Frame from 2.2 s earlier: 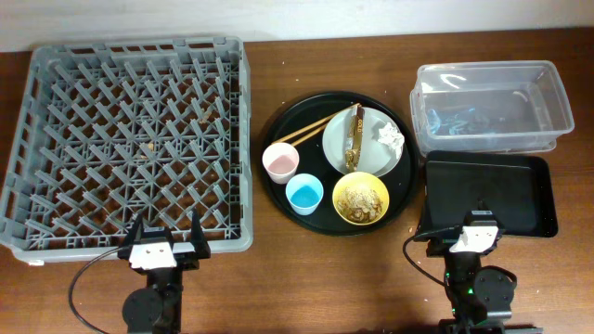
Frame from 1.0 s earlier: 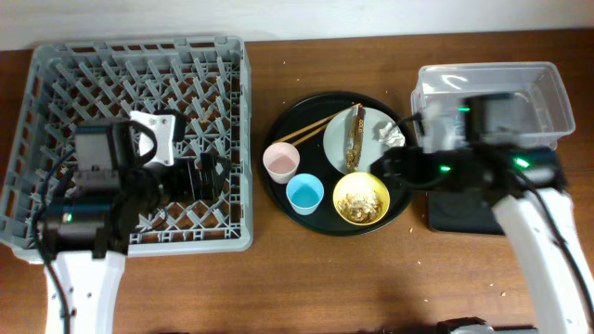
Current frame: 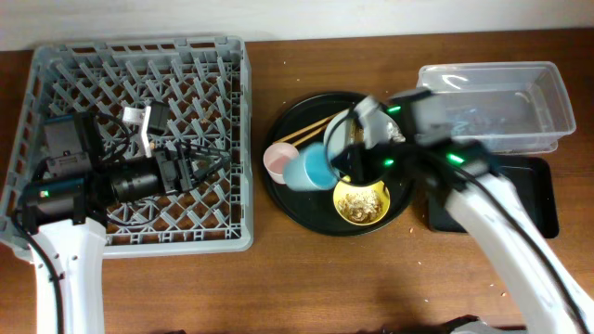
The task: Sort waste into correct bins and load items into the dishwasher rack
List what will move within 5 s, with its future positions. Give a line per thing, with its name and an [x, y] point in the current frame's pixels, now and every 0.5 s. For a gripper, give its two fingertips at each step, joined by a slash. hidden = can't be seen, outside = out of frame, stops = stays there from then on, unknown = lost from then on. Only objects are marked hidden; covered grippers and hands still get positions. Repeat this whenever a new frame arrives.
blue cup: [309, 169] [252, 172] [194, 176] [144, 186] [121, 197] [122, 198] [122, 198] hidden [125, 199] stops
pink cup: [281, 162] [281, 162] [281, 162] [281, 162] [281, 162] [287, 157] [294, 154] [268, 166] [177, 166] [164, 176] [161, 190]
robot's left gripper: [214, 161]/[228, 156] [255, 171]/[251, 175] [257, 172]/[258, 175] [92, 198]/[117, 177] [111, 213]/[145, 179] [162, 162]/[188, 149] [243, 140]/[246, 144] [292, 163]/[290, 171] [141, 175]/[173, 164] [155, 180]/[182, 167] [143, 194]/[172, 181]
robot's right gripper: [329, 160]/[330, 159] [275, 153]/[276, 153] [276, 152]/[286, 139] [315, 179]/[339, 175] [316, 179]/[342, 173] [298, 162]/[300, 162] [299, 153]/[299, 153] [296, 151]/[296, 147] [333, 172]/[356, 170] [326, 190]/[353, 185] [326, 192]/[354, 187]

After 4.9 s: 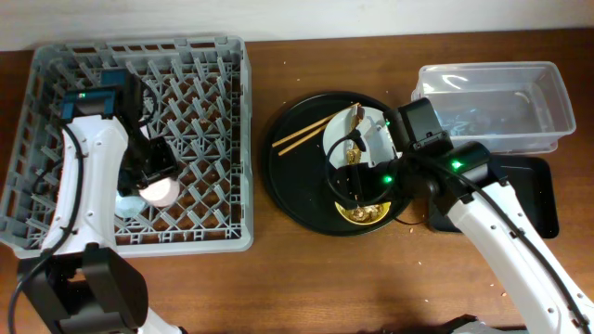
pink cup: [160, 188] [167, 199] stops
gold wrapper: [354, 138] [354, 138] hidden [461, 96] [475, 115] [475, 115] hidden [475, 115] stops
crumpled white tissue: hidden hidden hidden [391, 138] [391, 138] hidden hidden [444, 109] stops
yellow bowl: [362, 199] [362, 199] [362, 199] [362, 199] [362, 199] [360, 199] [360, 199] [360, 199] [376, 190] [410, 185] [444, 180]
food scraps: [360, 205] [360, 205] [360, 205] [360, 205] [360, 205] [358, 207] [358, 207] [358, 207] [378, 200] [417, 203] [456, 205]
robot's left gripper: [145, 192]/[174, 179] [145, 207]/[190, 185] [162, 159]/[210, 164] stops
robot's right gripper: [326, 192]/[354, 187] [329, 183]/[359, 177] [344, 145]/[363, 144] [459, 90]/[460, 91] [373, 121]/[392, 121] [405, 97]/[406, 97] [389, 122]/[417, 124] [334, 208]/[336, 207] [420, 148]/[420, 148] [485, 164]/[485, 164] [482, 166]/[482, 167]

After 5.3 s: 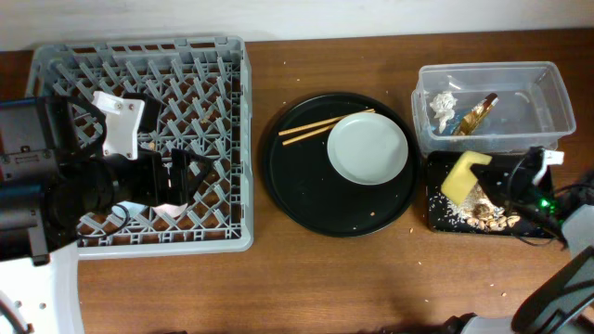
yellow bowl: [465, 177] [400, 189] [335, 200] [335, 200] [335, 200] [343, 206] [346, 208] [352, 208] stops
wooden chopstick: [326, 122] [326, 122] [326, 122] [326, 121] [327, 121] [333, 123] [320, 121] [243, 107] hidden [229, 145] [229, 145]
wooden chopstick: [328, 127] [328, 127] [328, 127] [328, 127] [329, 128] [332, 134] [333, 137] [332, 140] [331, 141] [331, 141] [307, 142]
robot's left gripper: [163, 158]/[211, 164] [163, 158]/[211, 164] [172, 140]/[219, 148] [289, 114]/[307, 125] [300, 122]/[307, 127] [301, 133]/[307, 137] [314, 122]/[320, 132] [289, 122]/[289, 122] [235, 147]/[237, 146] [315, 133]/[327, 143] [312, 161]/[312, 161]
robot's right gripper: [469, 166]/[469, 167] [312, 221]/[314, 219] [348, 163]/[379, 157] [396, 171]/[428, 177] [392, 172]/[424, 178] [392, 172]/[424, 178] [392, 171]/[423, 177] stops

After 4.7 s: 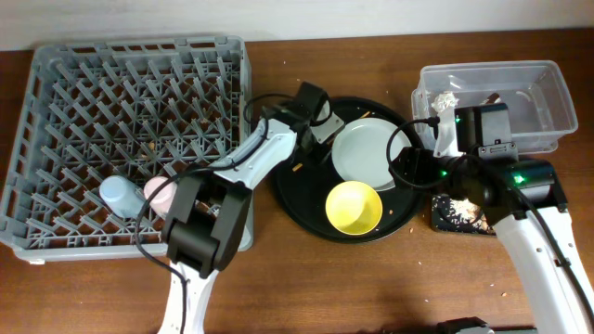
yellow bowl: [354, 208] [357, 208] [358, 208] [359, 209] [316, 191] [123, 112] [136, 132] [163, 152] stops
wooden chopstick: [331, 141] [278, 143] [233, 145] stops
pale grey plate: [372, 154] [372, 153] [371, 153] [371, 153] [371, 154] [371, 156] [371, 156] [371, 156] [365, 163] [247, 135] [95, 99]
robot's left gripper: [314, 150]/[324, 158] [254, 130]/[254, 130] [192, 127]/[224, 125] [266, 163]/[285, 167] [333, 210]/[333, 210] [105, 130]/[105, 130] [131, 132]/[131, 132] [170, 145]/[198, 141] [332, 168]/[346, 171] [199, 113]/[199, 113] [81, 112]/[81, 112]

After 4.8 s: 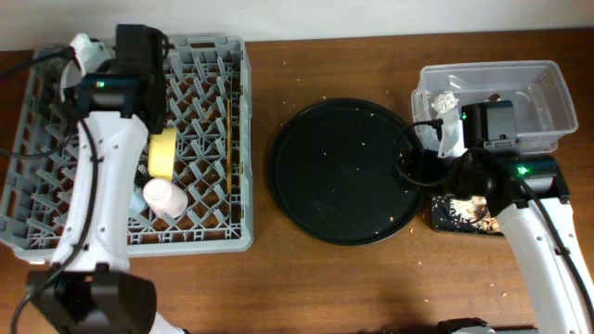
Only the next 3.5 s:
pale grey plate: [84, 79] [113, 130] [116, 135] [119, 139] stops
robot's left gripper: [65, 111]/[65, 111] [70, 117]/[114, 112] [60, 206]/[134, 187] [102, 183]/[169, 178] [155, 214]/[205, 212] stops
robot's right gripper: [394, 171]/[428, 178] [393, 170]/[428, 176] [360, 168]/[402, 158] [360, 168]/[402, 158] [360, 168]/[402, 158] [382, 160]/[430, 143] [406, 212]/[455, 198] [400, 211]/[448, 195]

